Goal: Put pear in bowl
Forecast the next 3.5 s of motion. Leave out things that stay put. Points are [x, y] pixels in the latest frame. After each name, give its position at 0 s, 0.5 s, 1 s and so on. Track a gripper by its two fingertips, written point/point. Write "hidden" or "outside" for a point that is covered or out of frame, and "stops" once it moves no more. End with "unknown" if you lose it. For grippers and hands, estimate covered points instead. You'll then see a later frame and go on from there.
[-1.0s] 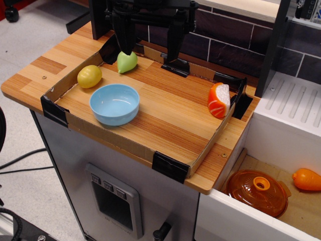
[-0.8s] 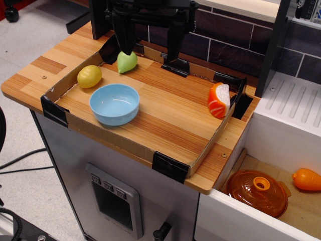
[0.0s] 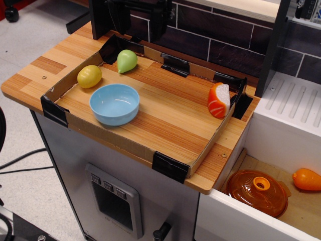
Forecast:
green pear: [127, 61] [127, 61] [127, 61] [129, 62] [131, 64] [122, 55] [107, 72] [122, 101]
black gripper: [122, 34]/[154, 41] [114, 43]/[146, 47] [110, 63]/[139, 64] [117, 66]/[140, 69] [123, 69]/[142, 73] [113, 61]/[134, 66] [99, 78]/[120, 85] [99, 82]/[127, 92]

